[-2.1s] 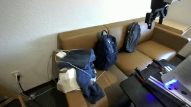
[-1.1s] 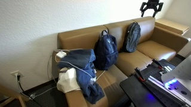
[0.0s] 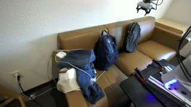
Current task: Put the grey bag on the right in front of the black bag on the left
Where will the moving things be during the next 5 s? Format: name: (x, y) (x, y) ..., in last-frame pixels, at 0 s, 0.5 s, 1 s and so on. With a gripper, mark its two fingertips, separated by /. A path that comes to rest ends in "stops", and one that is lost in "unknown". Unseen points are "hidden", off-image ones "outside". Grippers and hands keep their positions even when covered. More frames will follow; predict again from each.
grey backpack: (132, 37) (132, 37) (132, 37) (132, 37) (132, 38) (132, 38) (134, 34) (137, 29) (142, 22) (141, 24) (138, 30)
gripper: (145, 15)/(138, 13) (144, 15)/(137, 13) (138, 22)/(133, 18) (135, 24)/(131, 21) (136, 26)/(132, 23) (135, 28)/(133, 27) (136, 26)/(135, 26) (142, 15)/(141, 15) (150, 4)/(148, 4) (147, 7)/(145, 7) (145, 11)/(143, 11)

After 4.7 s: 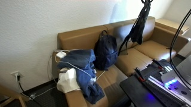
grey backpack: (140, 26) (136, 34) (130, 45) (129, 47) (128, 50) (126, 51) (125, 51) (124, 52) (116, 59) (112, 55) (114, 57)
gripper: (148, 7)/(145, 7) (140, 16)/(138, 17) (131, 27)/(129, 28) (127, 30)/(125, 31) (126, 31)/(124, 32) (122, 35)/(121, 36) (124, 31)/(123, 32) (123, 34)/(122, 35) (114, 40)/(112, 41) (107, 37)/(105, 38) (108, 41)/(106, 42)

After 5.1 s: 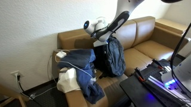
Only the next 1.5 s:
gripper: (108, 42)/(107, 43) (107, 44)/(106, 44) (105, 43)/(103, 43) (107, 41)/(102, 41)

